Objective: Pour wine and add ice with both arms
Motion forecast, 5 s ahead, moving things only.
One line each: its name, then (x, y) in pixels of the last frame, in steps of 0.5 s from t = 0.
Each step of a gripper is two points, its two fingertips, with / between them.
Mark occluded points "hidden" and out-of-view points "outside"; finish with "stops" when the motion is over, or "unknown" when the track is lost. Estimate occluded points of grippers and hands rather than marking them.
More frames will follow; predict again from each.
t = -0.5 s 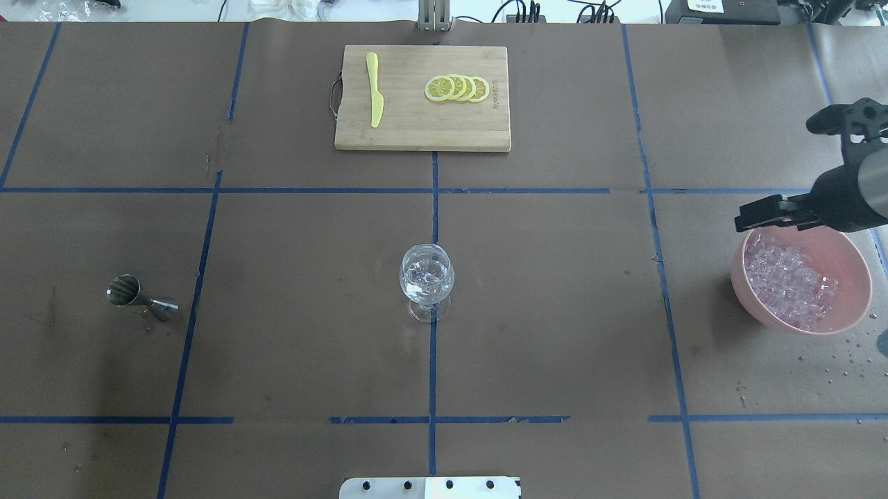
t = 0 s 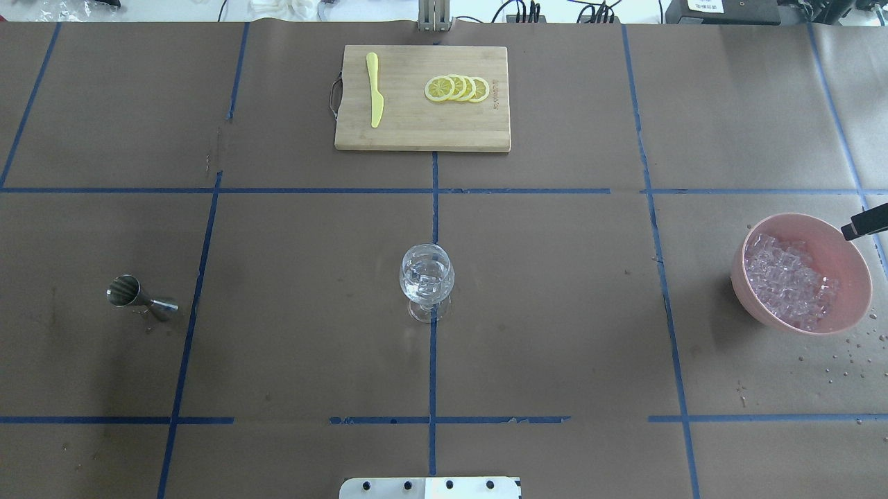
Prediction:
robot's right gripper: (838, 243)/outside (871, 238)/outside outside outside outside outside outside outside outside outside outside

